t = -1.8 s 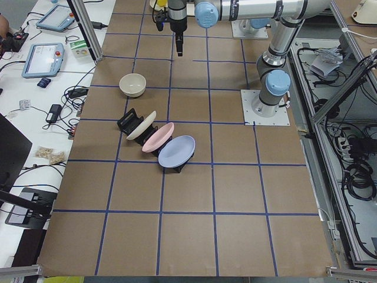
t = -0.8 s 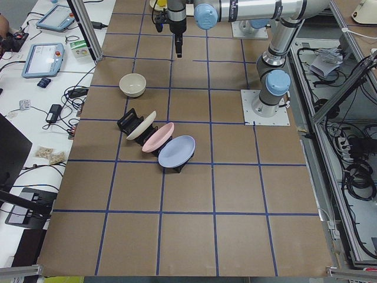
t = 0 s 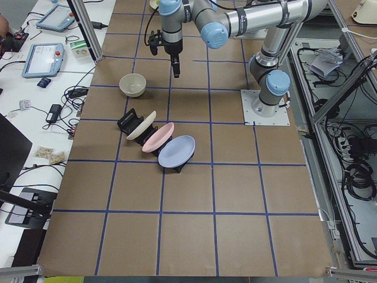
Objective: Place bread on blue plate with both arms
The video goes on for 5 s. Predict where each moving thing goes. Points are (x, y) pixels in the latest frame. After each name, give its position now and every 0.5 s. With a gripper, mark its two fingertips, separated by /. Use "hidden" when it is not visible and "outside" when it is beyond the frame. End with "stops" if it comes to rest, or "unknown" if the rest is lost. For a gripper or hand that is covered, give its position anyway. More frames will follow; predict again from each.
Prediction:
blue plate: (177, 152) (177, 152) (177, 152) (177, 152) (177, 152) (177, 152) (178, 151) (179, 151) (181, 151) (184, 149) (187, 142)
robot's left gripper: (177, 78)/(175, 64) (180, 102)/(179, 86) (187, 130)/(187, 112) (189, 153)/(189, 134) (184, 165)/(183, 146) (182, 169)/(178, 151) (183, 171)/(178, 154) (183, 168)/(180, 158) (184, 164)/(184, 164) (183, 164)/(183, 163) (185, 156)/(185, 156)

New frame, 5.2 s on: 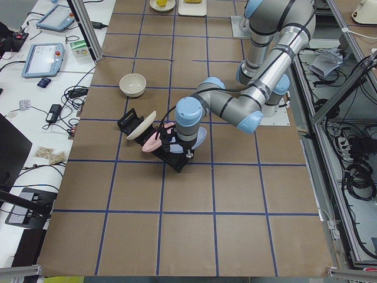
blue plate: (188, 140) (190, 119) (174, 89) (166, 75) (161, 65) (158, 58) (162, 57) stops
robot's left gripper: (186, 152)/(186, 152) (189, 130)/(189, 130) (175, 99)/(175, 99) (164, 78)/(164, 78) (161, 70)/(161, 70) (161, 64)/(161, 64) (165, 61)/(165, 61) (167, 62)/(167, 61) (170, 65)/(164, 55) (167, 69)/(164, 58) (166, 71)/(165, 59)
robot's right gripper: outside outside outside outside outside outside (191, 3)/outside (192, 3)/outside (192, 3)/outside outside outside

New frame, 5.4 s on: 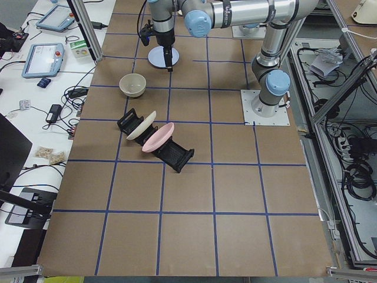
yellow ridged bread: hidden hidden (154, 53) (159, 53) (164, 54) stops
robot's left gripper: (171, 72)/(171, 59) (183, 69)/(181, 56) (180, 73)/(175, 61) (178, 64)/(175, 53) (177, 61)/(176, 50) (178, 61)/(176, 49) (179, 55)/(180, 43) stops
robot's right gripper: (168, 5)/(168, 4) (153, 29)/(153, 28) (152, 55)/(153, 54) (158, 57)/(159, 55) (164, 57)/(164, 54) (163, 56)/(164, 47) (157, 41)/(158, 31) (172, 20)/(172, 11) (188, 8)/outside outside outside

